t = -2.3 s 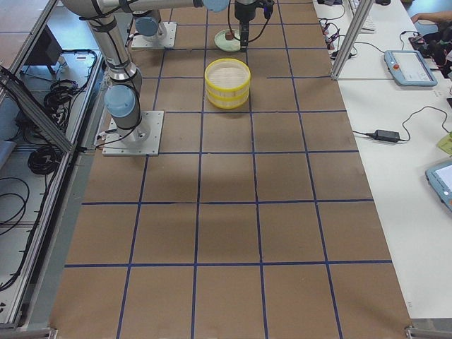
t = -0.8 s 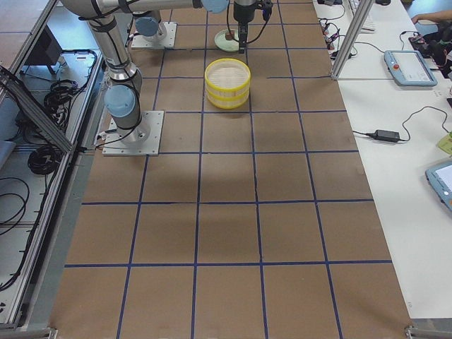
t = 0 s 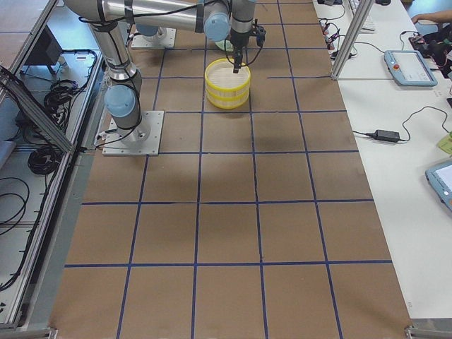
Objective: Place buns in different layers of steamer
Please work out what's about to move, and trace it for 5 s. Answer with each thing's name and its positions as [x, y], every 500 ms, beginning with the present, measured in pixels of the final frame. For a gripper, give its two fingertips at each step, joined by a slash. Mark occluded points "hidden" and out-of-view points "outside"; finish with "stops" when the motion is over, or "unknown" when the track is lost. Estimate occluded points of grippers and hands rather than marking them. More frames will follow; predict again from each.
yellow upper steamer layer: [227, 78] [227, 78] [227, 78] [227, 78] [232, 78] [238, 79] [239, 90] [239, 102] [239, 106] [239, 106] [238, 100]
left gripper (near arm): [236, 73]/[236, 69] [232, 93]/[232, 89] [231, 95]/[231, 92] [231, 94]/[231, 92] [234, 95]/[234, 93] [238, 96]/[238, 94] [240, 108]/[240, 105] [240, 120]/[240, 118] [241, 125]/[241, 123] [240, 125]/[240, 122] [240, 118]/[240, 115]
right gripper (far arm): outside [245, 25]/[245, 22] [244, 31]/[244, 27] [244, 37]/[244, 34] [244, 38]/[244, 35] [244, 39]/[244, 35] [245, 39]/[245, 36] [247, 40]/[245, 37] [246, 45]/[244, 42] [244, 53]/[242, 50] [243, 55]/[241, 51]

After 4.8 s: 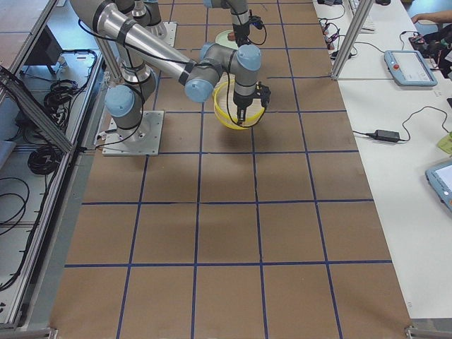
yellow upper steamer layer: [239, 106] [238, 90] [237, 75] [235, 75] [234, 75] [233, 75] stops
brown bun: [232, 36] hidden hidden hidden hidden hidden hidden hidden hidden hidden [244, 40]
left gripper (near arm): [240, 124]/[240, 122] [239, 106]/[239, 104] [237, 88]/[237, 86] [237, 88]/[237, 86] [236, 88]/[236, 86] [235, 90]/[235, 87] [234, 91]/[234, 87] [241, 83]/[241, 80] [247, 76]/[247, 72] [253, 66]/[253, 63] [254, 54]/[254, 52]
right gripper (far arm): [242, 58]/[240, 54] [244, 49]/[242, 45] [246, 40]/[244, 37] [243, 39]/[242, 36] [241, 38]/[239, 35] [240, 35]/[238, 31] [240, 30]/[238, 27] [242, 32]/[240, 28] [245, 33]/[243, 30] [247, 35]/[244, 32] [246, 40]/[243, 38]

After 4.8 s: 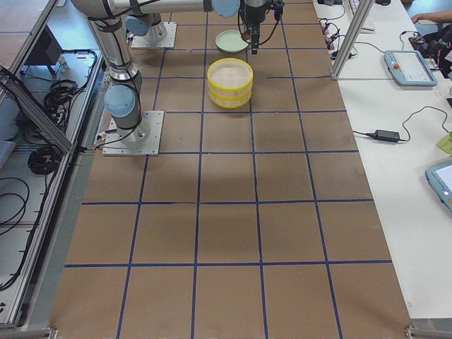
brown bun: [246, 36] [242, 48] [239, 62] [240, 65] [241, 68] stops
right gripper (far arm): [247, 37]/[244, 34] [244, 48]/[240, 45] [242, 62]/[238, 58] [244, 51]/[241, 47] [246, 40]/[243, 36] [247, 29]/[245, 25] [248, 21]/[246, 18] outside outside outside outside

